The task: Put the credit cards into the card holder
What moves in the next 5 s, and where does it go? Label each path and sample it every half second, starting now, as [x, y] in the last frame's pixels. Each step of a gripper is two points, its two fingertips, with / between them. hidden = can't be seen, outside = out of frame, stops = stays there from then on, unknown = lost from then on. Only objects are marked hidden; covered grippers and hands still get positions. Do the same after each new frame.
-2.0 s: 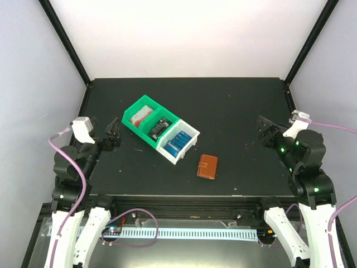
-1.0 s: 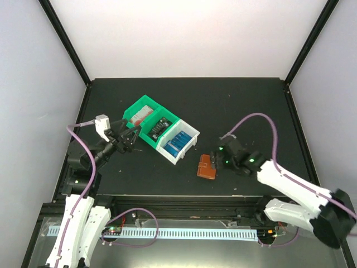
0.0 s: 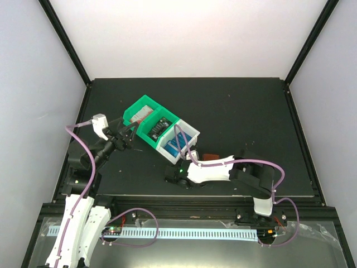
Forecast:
brown leather card holder: [209, 166] [211, 166] [213, 165] hidden [197, 156] [189, 142] [172, 132] [169, 134] [168, 134] [169, 140] [168, 141]
robot's left gripper: [122, 119]/[137, 122] [122, 119]/[136, 122] [121, 119]/[136, 122] [122, 120]/[137, 123] [137, 127]/[148, 128] [160, 140]/[168, 141] [164, 138]/[166, 137] [166, 136]/[166, 136] [163, 135]/[164, 135] [165, 140]/[166, 141] [163, 142]/[165, 142]
robot's right gripper: [199, 171]/[207, 168] [202, 169]/[209, 167] [207, 170]/[210, 170] [206, 164]/[206, 164] [203, 160]/[203, 160] [196, 149]/[196, 149] [184, 139]/[184, 139] [181, 140]/[181, 140] [191, 139]/[201, 138] [166, 143]/[180, 138] [181, 139]/[193, 137]

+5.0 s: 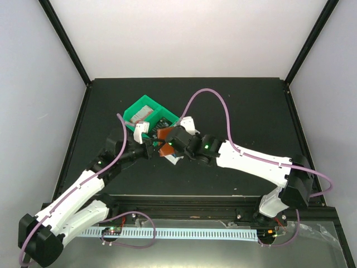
brown leather card holder: [168, 141] [168, 142] [168, 142] [168, 143] [190, 165] [200, 171] stops
robot's left gripper: [164, 142]/[165, 142] [164, 142]/[165, 142] [164, 142]/[165, 143] [164, 143]/[166, 143] [182, 158]/[188, 160] [183, 162]/[196, 168] [173, 164]/[188, 169] [176, 165]/[189, 171] [189, 166]/[196, 170] [189, 167]/[198, 170] [187, 168]/[198, 171]
robot's right gripper: [177, 140]/[189, 137] [182, 140]/[195, 137] [177, 142]/[183, 141] [179, 141]/[180, 141] [198, 158]/[198, 158] [204, 163]/[204, 163] [203, 162]/[203, 162] [219, 167]/[219, 167] stops

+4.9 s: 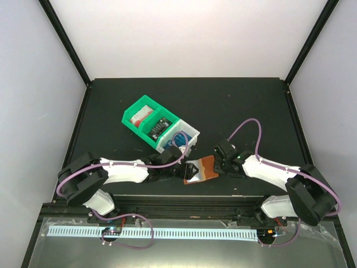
robot's left gripper: [187, 168]/[198, 171] [188, 169]/[199, 172] [197, 170]/[205, 173] [205, 169]/[213, 172] [208, 173]/[215, 177] [208, 173]/[214, 177] [206, 175]/[210, 178] [198, 162]/[204, 165] [169, 145]/[180, 148] [165, 145]/[176, 147] [160, 141]/[172, 142]
robot's right gripper: [218, 167]/[220, 168] [218, 167]/[220, 168] [217, 167]/[221, 168] [217, 162]/[224, 163] [222, 160]/[228, 161] [219, 164]/[220, 165] [211, 171]/[211, 171] [212, 169]/[212, 169] [195, 166]/[203, 165] [193, 172]/[206, 169] [189, 166]/[202, 163]

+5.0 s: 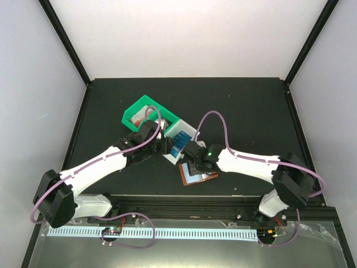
blue credit card: [178, 143] [178, 143] [178, 143] [178, 143] [178, 143] [178, 143] [178, 144] [178, 144] [176, 144] [177, 138] [195, 154]
robot's left gripper: [162, 141]/[173, 142] [146, 150]/[159, 147] [151, 154]/[161, 151] [154, 155]/[162, 152] [156, 155]/[164, 152] [157, 154]/[164, 151] [157, 154]/[164, 151] [157, 154]/[164, 151] [157, 154]/[164, 151] [155, 149]/[164, 146] [164, 156]/[174, 157]
robot's right gripper: [191, 168]/[204, 166] [170, 143]/[181, 138] [168, 144]/[176, 140] [170, 148]/[177, 143] [173, 147]/[176, 145] [167, 149]/[170, 147] [168, 152]/[173, 149] [166, 151]/[170, 149] [168, 149]/[169, 148] [174, 138]/[175, 138] [198, 153]/[199, 153]

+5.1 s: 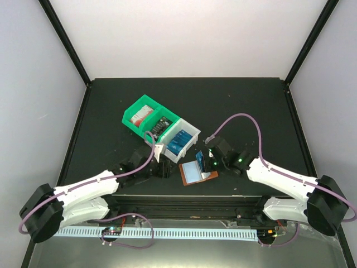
blue credit card: [200, 160] [203, 165] [207, 169] [206, 168] [204, 169] [202, 170] [201, 170] [199, 170] stops
robot's left gripper: [168, 164]/[178, 166] [174, 173]/[185, 178] [179, 172]/[188, 175] [179, 171]/[185, 173] [179, 172]/[184, 173] [179, 172]/[184, 173] [178, 172]/[183, 174] [178, 172]/[183, 173] [177, 172]/[180, 173] [178, 173]/[180, 174] [181, 174]/[183, 175]
robot's right gripper: [201, 161]/[202, 161] [201, 164]/[202, 164] [208, 170]/[208, 170] [206, 167]/[207, 167] [203, 168]/[203, 168] [202, 170]/[202, 170] [200, 170]/[201, 170] [199, 170]/[200, 170] stops

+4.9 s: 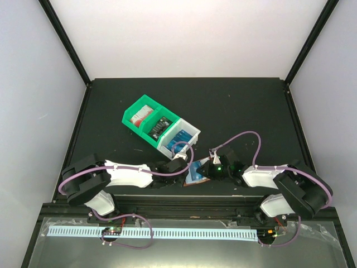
robot's left gripper: [181, 174]/[183, 175] [183, 175]/[185, 176] [185, 175]/[187, 176] [186, 176]/[189, 177] [187, 176]/[189, 177] [184, 170]/[191, 173] [177, 170]/[185, 172] [183, 170]/[191, 172] [185, 174]/[193, 175] [187, 174]/[194, 175] [190, 175]/[197, 176]
robot's right gripper: [197, 171]/[198, 171] [200, 170]/[205, 171] [198, 171]/[202, 172] [198, 170]/[203, 170] [197, 170]/[202, 170] [203, 162]/[210, 161] [202, 169]/[207, 168] [204, 175]/[206, 174] stops

